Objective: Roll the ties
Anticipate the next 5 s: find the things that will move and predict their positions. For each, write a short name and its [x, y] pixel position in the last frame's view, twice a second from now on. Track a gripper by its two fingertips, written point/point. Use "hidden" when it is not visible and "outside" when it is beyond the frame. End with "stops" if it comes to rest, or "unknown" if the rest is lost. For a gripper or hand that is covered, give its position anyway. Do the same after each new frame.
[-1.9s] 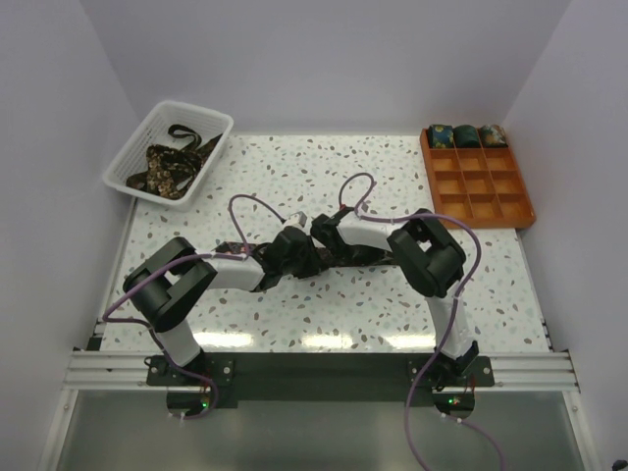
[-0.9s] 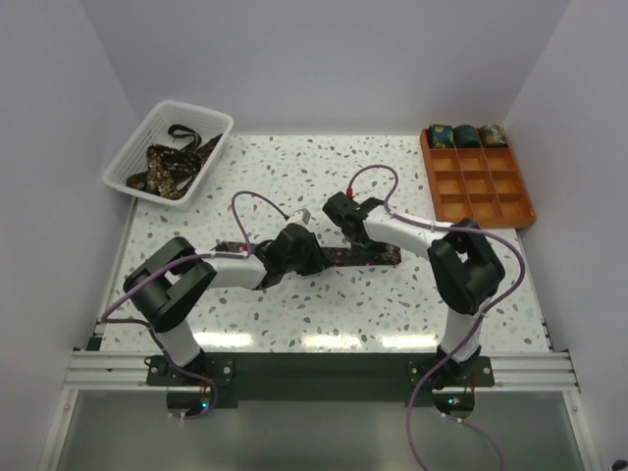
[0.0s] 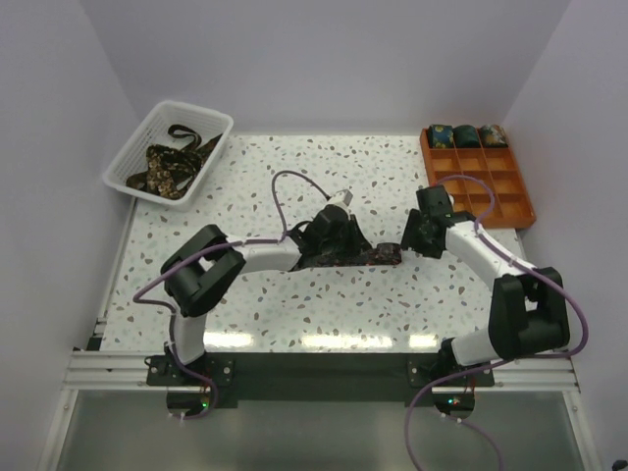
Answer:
robot's left gripper: [369, 247]/[371, 247] [378, 253]/[380, 253] [380, 259]/[382, 258] [381, 258]/[383, 258] [383, 258]/[385, 257] [382, 257]/[387, 256] [325, 243]/[335, 241] [313, 257]/[321, 256] [310, 263]/[318, 262] stops
robot's right gripper: [405, 248]/[422, 253] [402, 255]/[415, 260] [402, 251]/[416, 256] [390, 250]/[403, 256] [390, 253]/[397, 256] [394, 256]/[397, 257] [409, 252]/[412, 253] [408, 250]/[411, 250] [401, 247]/[404, 247] [393, 254]/[396, 253] [377, 256]/[394, 251]

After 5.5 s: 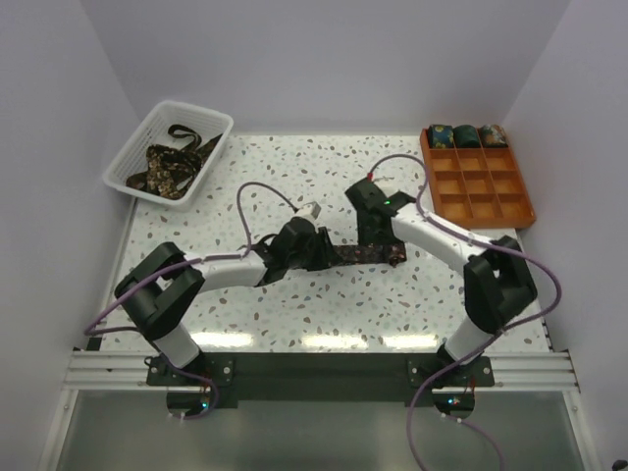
robot's left gripper: [334, 261]/[342, 260] [372, 254]/[375, 254] [381, 256]/[383, 255] [389, 256]/[392, 256] [385, 256]/[390, 255] [383, 255]/[388, 254] [381, 241]/[392, 240] [393, 226]/[400, 228] [395, 231]/[402, 232] [398, 234]/[403, 236] [399, 236]/[403, 237]
robot's right gripper: [371, 241]/[392, 240] [417, 245]/[434, 250] [407, 251]/[422, 257] [403, 253]/[417, 259] [408, 246]/[422, 251] [403, 246]/[415, 250] [414, 246]/[426, 251] [415, 277]/[416, 277] [408, 271]/[408, 271] [406, 268]/[406, 268] [404, 262]/[404, 262]

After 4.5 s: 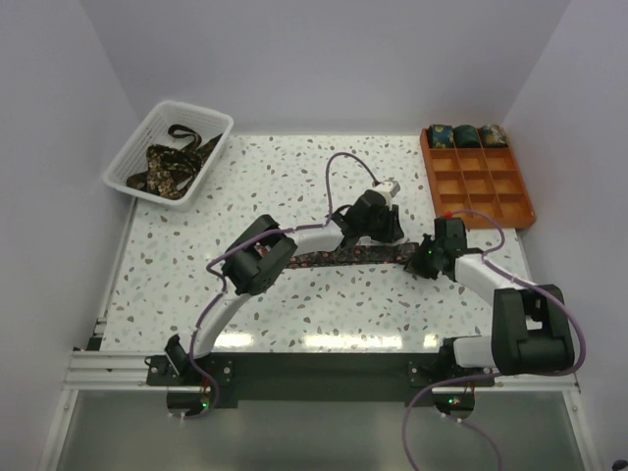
robot's left gripper: [398, 234]/[403, 236] [399, 236]/[402, 237] [395, 239]/[401, 240] [371, 214]/[381, 215] [387, 245]/[396, 246] [394, 254]/[401, 255] [399, 248]/[406, 248] [398, 248]/[404, 249] [394, 250]/[401, 250] [387, 249]/[394, 250] [382, 250]/[390, 250]
robot's right gripper: [405, 268]/[405, 268] [404, 262]/[404, 262] [406, 261]/[406, 261] [410, 253]/[424, 260] [416, 237]/[430, 247] [414, 236]/[426, 246] [409, 242]/[419, 251] [410, 241]/[419, 248] [410, 239]/[416, 246] [406, 240]/[412, 246] [396, 242]/[403, 247]

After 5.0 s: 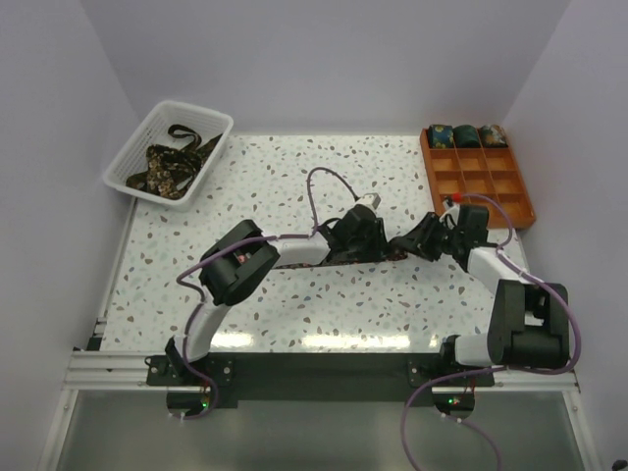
robot's left gripper: [382, 250]/[390, 250] [379, 251]/[386, 251] [365, 255]/[373, 255] [367, 248]/[376, 248] [371, 251]/[378, 250] [372, 251]/[377, 250] [373, 251]/[376, 251] [372, 253]/[374, 253] [370, 254]/[372, 254] [366, 256]/[369, 256] [358, 257]/[365, 256]
robot's right gripper: [396, 242]/[403, 247] [390, 240]/[397, 245] [380, 246]/[387, 250] [378, 243]/[385, 248] [377, 241]/[384, 246] [395, 232]/[403, 238] [390, 242]/[398, 248] [382, 240]/[389, 245] [378, 243]/[382, 246] [373, 247]/[376, 248] [371, 248]/[373, 249]

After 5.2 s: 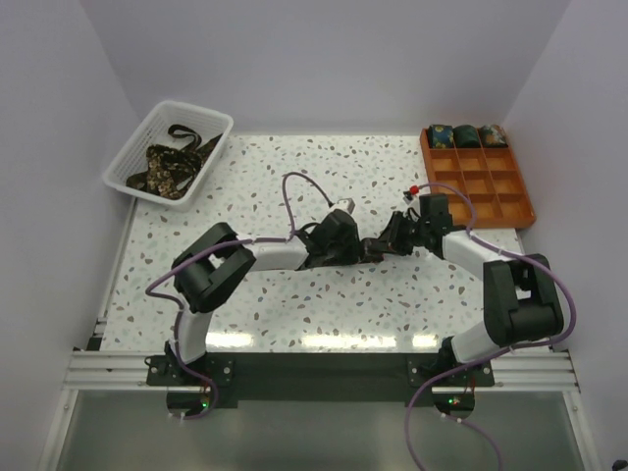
robot's left gripper: [359, 257]/[364, 256] [365, 254]/[370, 254] [361, 254]/[367, 254] [351, 252]/[359, 252] [355, 247]/[363, 247] [356, 254]/[360, 254] [358, 252]/[362, 252] [353, 253]/[357, 253] [346, 246]/[358, 247] [347, 215]/[360, 217] [362, 220]/[367, 221]
robot's right gripper: [371, 247]/[373, 248] [372, 245]/[374, 246] [373, 246]/[375, 247] [373, 246]/[376, 247] [367, 247]/[370, 248] [366, 243]/[369, 244] [379, 238]/[389, 242] [372, 247]/[381, 250] [372, 247]/[381, 250] [384, 240]/[394, 241] [381, 270]/[381, 270]

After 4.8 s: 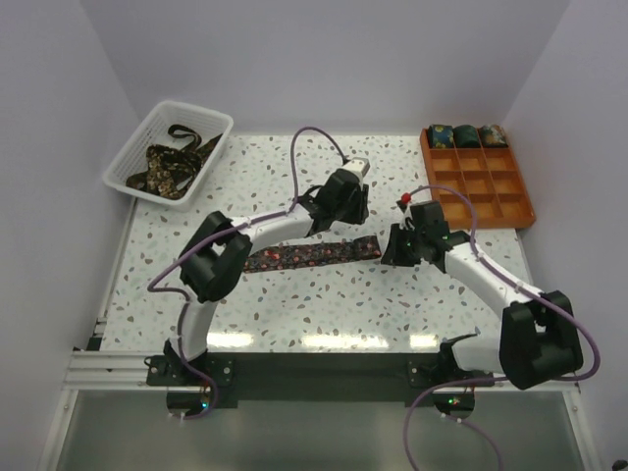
robot's left gripper: [360, 212]/[368, 214] [364, 223]/[367, 224] [368, 227]/[371, 228] [373, 231]/[376, 232] [374, 232]/[378, 233] [349, 213]/[361, 213] [349, 229]/[360, 229] [360, 243]/[364, 243] [358, 246]/[362, 246] [353, 247]/[358, 247] [345, 249]/[350, 249]
robot's right gripper: [382, 261]/[384, 261] [375, 271]/[375, 271] [372, 268]/[372, 268] [371, 263]/[371, 263] [368, 259]/[368, 259] [371, 258]/[378, 259] [381, 241]/[394, 245] [384, 242]/[390, 245] [380, 246]/[384, 247] [372, 242]/[375, 243] [366, 241]/[372, 243]

